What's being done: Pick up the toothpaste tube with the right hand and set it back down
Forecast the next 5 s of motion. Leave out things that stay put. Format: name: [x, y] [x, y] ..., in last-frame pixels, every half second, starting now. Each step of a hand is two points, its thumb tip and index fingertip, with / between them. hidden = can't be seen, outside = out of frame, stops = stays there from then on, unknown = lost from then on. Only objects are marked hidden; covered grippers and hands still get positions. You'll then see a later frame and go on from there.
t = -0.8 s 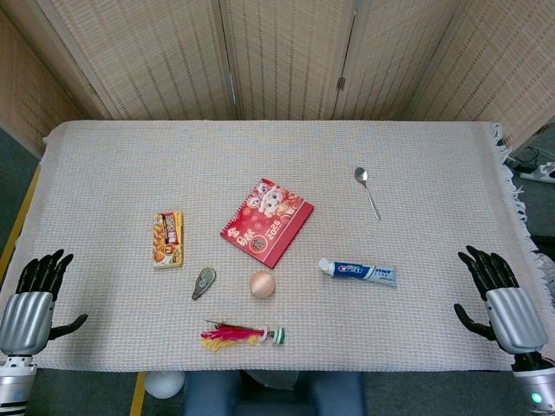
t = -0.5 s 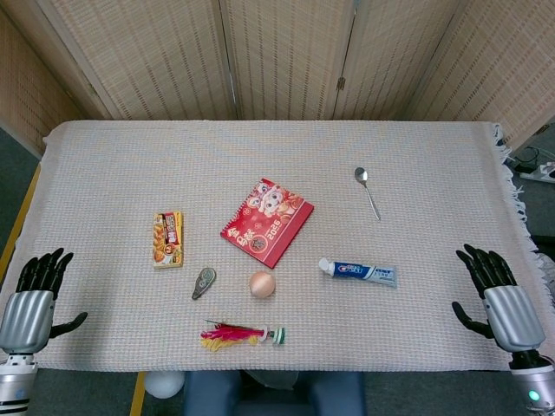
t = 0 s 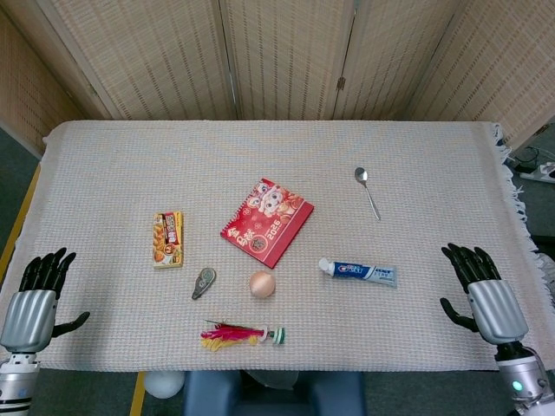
blue and white toothpaste tube: [359, 272] [359, 272] [359, 272] [359, 272] [358, 271] [348, 268] [316, 260] [290, 256] [281, 254] [279, 254] [275, 253]
left robot hand: [88, 313]/[75, 254] [87, 315]/[72, 255] [85, 316]/[71, 256] [84, 317]/[70, 257] [83, 317]/[69, 257] [93, 310]/[83, 251] [136, 287]/[141, 241] [182, 276]/[201, 243] [208, 278]/[233, 252] [215, 281]/[241, 257] [215, 281]/[240, 257]
right robot hand: [441, 300]/[442, 248] [392, 292]/[387, 243] [368, 288]/[360, 252] [360, 283]/[354, 258] [357, 279]/[352, 261] [348, 274]/[342, 259] [321, 266]/[311, 252] [297, 260]/[285, 247] [288, 258]/[276, 246] [286, 258]/[274, 246] [283, 257]/[271, 244]

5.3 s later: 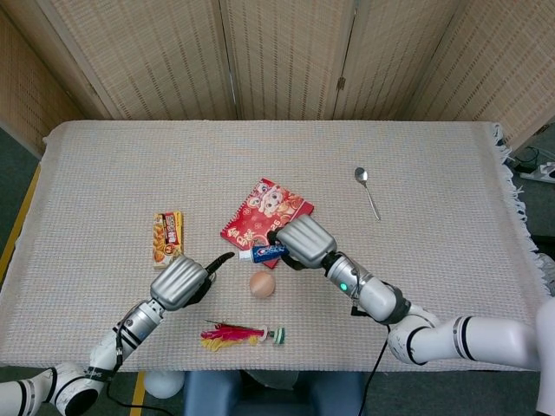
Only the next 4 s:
blue and white toothpaste tube: [276, 251] [264, 260] [241, 274] [226, 279] [219, 280] [229, 274] [266, 264] [312, 267] [313, 272]
left robot hand: [211, 279]/[233, 254] [208, 272]/[218, 229] [210, 268]/[205, 207] [212, 269]/[215, 202] [214, 269]/[220, 201] [213, 265]/[214, 201] [202, 257]/[191, 200] [175, 253]/[158, 201] [156, 254]/[134, 202]
right robot hand: [283, 256]/[271, 242] [270, 266]/[261, 250] [247, 281]/[238, 263] [227, 285]/[215, 267] [219, 285]/[209, 269] [230, 281]/[221, 264] [267, 271]/[258, 254] [317, 268]/[307, 250] [337, 253]/[319, 223]

